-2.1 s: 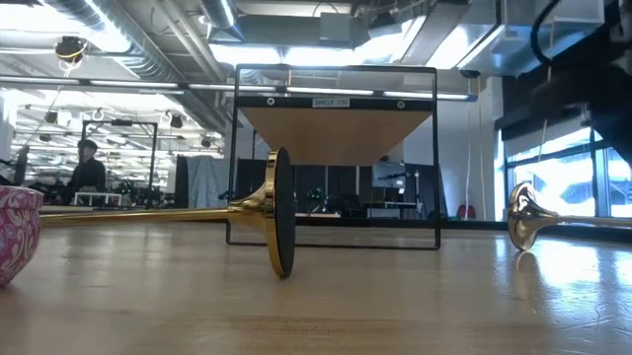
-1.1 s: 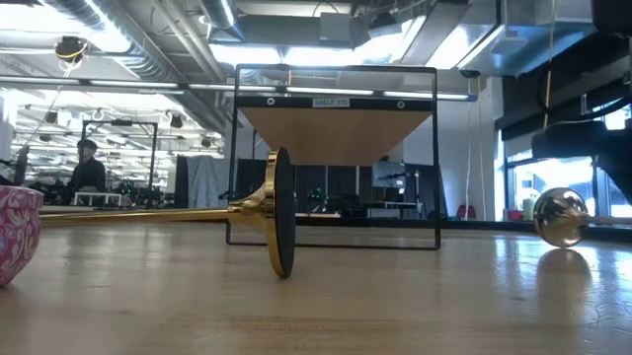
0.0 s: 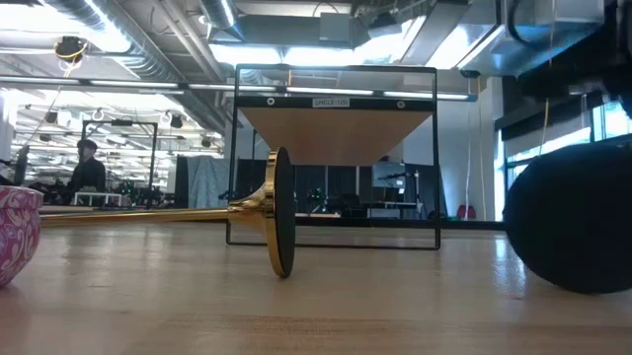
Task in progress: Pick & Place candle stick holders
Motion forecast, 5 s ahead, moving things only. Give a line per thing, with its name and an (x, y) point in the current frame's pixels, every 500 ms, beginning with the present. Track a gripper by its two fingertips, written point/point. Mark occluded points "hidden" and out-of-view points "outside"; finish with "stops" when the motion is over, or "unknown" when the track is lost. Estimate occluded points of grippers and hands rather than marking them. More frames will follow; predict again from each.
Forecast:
candlestick holder with round black base: (579, 218) hidden hidden hidden (611, 216) (584, 218) (583, 218) hidden hidden hidden (589, 218)

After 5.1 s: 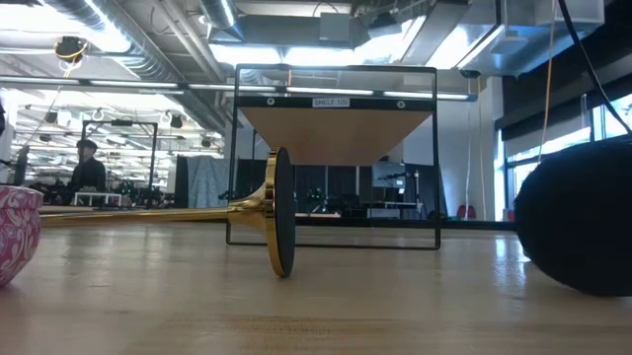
rose-gold candlestick holder: hidden hidden hidden (255, 1) (263, 21) (276, 35) (295, 43) (314, 52) (324, 57) (327, 62) (329, 68)
candlestick holder with round black base: (589, 218) (591, 218) (630, 215) hidden hidden (621, 216) hidden hidden hidden hidden hidden
robot's left gripper: outside outside outside outside outside (289, 13)/(290, 12) (311, 40)/(312, 39) (329, 46)/(329, 45) (332, 46)/(332, 45) (338, 57)/(338, 56) (338, 67)/(338, 66)

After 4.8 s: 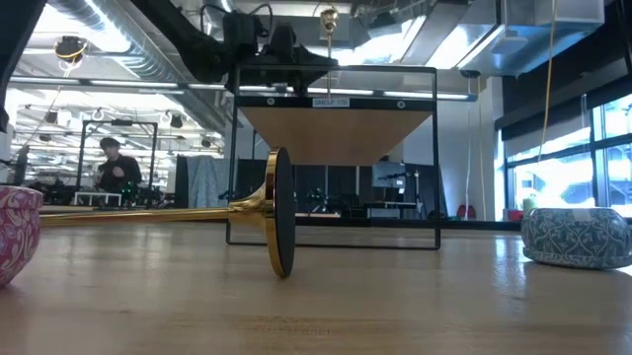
candlestick holder with round black base: hidden (594, 218) (590, 218) (616, 216) hidden hidden (621, 216) (591, 218) (605, 217) (623, 216) hidden
robot's left gripper: (338, 63)/(338, 62) (338, 69)/(337, 68) (338, 69)/(338, 68) (338, 70)/(337, 69) (337, 82)/(337, 78) (337, 85)/(337, 76) (336, 87)/(335, 76) (313, 93)/(314, 83) (255, 106)/(256, 93) (239, 73)/(243, 53) (222, 34)/(221, 2)

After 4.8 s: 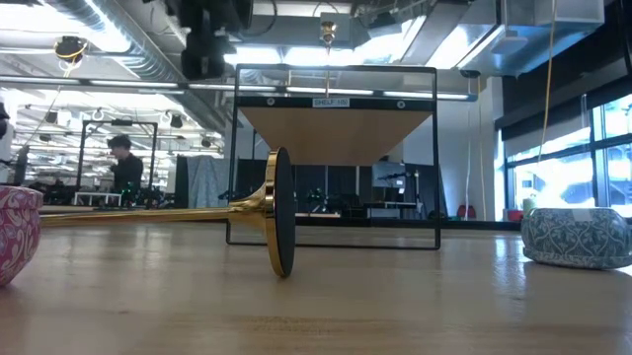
robot's left gripper: (233, 52)/(235, 26) (194, 6)/outside outside outside (136, 73)/(153, 36) (62, 98)/(93, 69) outside outside outside outside outside

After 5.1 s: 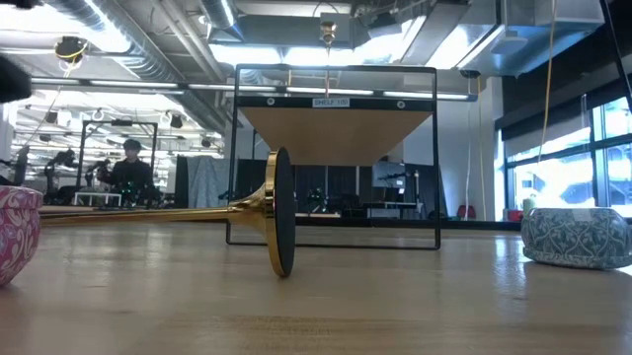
pink patterned candle tin: (10, 235) (10, 235) (10, 235) (10, 235) (10, 235) (10, 235) (10, 235) (10, 235) (9, 235) (11, 225) (23, 177)
robot's left gripper: outside outside outside outside (31, 157)/outside (37, 179)/outside (47, 183)/outside (28, 224)/outside (11, 273)/outside (14, 275)/outside (4, 236)/outside

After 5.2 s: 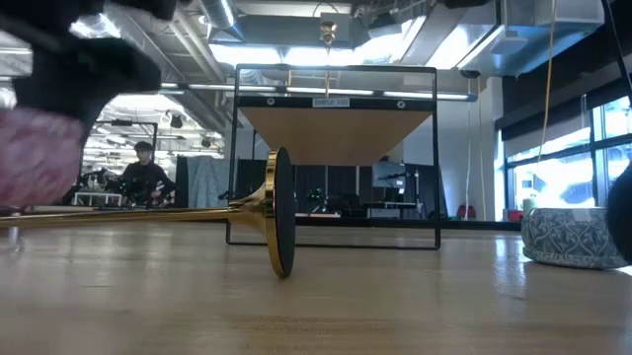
pink patterned candle tin: (28, 158) (163, 30) hidden hidden hidden hidden hidden hidden hidden hidden hidden
robot's left gripper: (48, 191)/outside (187, 46)/(175, 17) outside outside (316, 6)/outside (316, 3)/outside outside outside (313, 0)/outside (243, 37)/(259, 15) (203, 31)/(219, 5)

